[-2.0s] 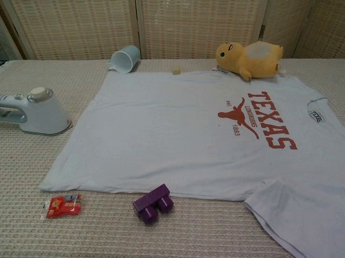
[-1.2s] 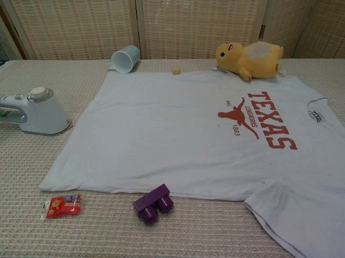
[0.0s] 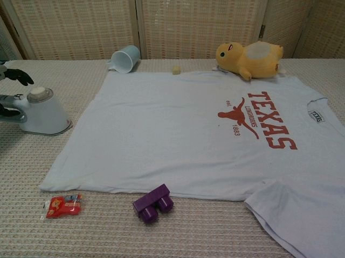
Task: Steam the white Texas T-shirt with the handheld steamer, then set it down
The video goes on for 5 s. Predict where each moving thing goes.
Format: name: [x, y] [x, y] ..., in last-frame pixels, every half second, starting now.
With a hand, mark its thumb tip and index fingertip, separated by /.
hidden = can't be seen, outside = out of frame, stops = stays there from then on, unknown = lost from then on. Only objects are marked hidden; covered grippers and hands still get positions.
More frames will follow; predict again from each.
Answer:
white handheld steamer: [37, 111] [39, 109] [46, 101] [55, 79] [98, 83] [135, 106] [119, 114] [68, 90] [120, 78] [147, 99] [116, 98]
left robot hand: [20, 113]/[28, 85] [25, 112]/[25, 96] [33, 106]/[32, 89] [42, 86]/[38, 65] [80, 89]/[78, 64] [121, 104]/[120, 84] [107, 114]/[107, 97] [59, 95]/[54, 80] [109, 85]/[105, 67] [135, 99]/[133, 82] [107, 100]/[103, 84]
right robot hand: outside outside outside [335, 173]/[295, 144] [320, 171]/[281, 158] [319, 180]/[278, 164] [320, 181]/[278, 164] [316, 180]/[275, 164] [318, 179]/[277, 163] stops

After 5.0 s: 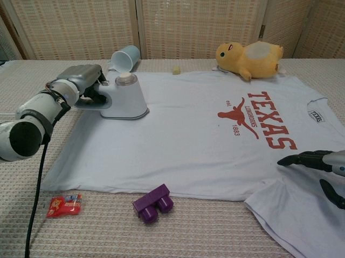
white handheld steamer: [116, 98] [77, 92] [109, 113] [123, 133] [98, 125] [83, 113] [98, 108] [112, 121] [63, 110] [42, 108] [46, 110]
left robot hand: [107, 100]/[103, 84] [66, 95]/[65, 79] [94, 109]/[101, 90] [108, 126]/[116, 108] [83, 123]/[87, 104] [68, 113]/[70, 94] [82, 109]/[83, 89] [98, 121]/[99, 102] [51, 112]/[50, 95] [29, 110]/[26, 93] [35, 111]/[42, 73]
right robot hand: [320, 180]/[278, 163] [322, 178]/[279, 162] [323, 178]/[279, 161] [325, 177]/[282, 160] [323, 176]/[280, 159] [324, 173]/[281, 157] [326, 173]/[283, 156] [331, 175]/[287, 157] [325, 185]/[282, 168] [335, 160]/[289, 142] [343, 148]/[312, 124]

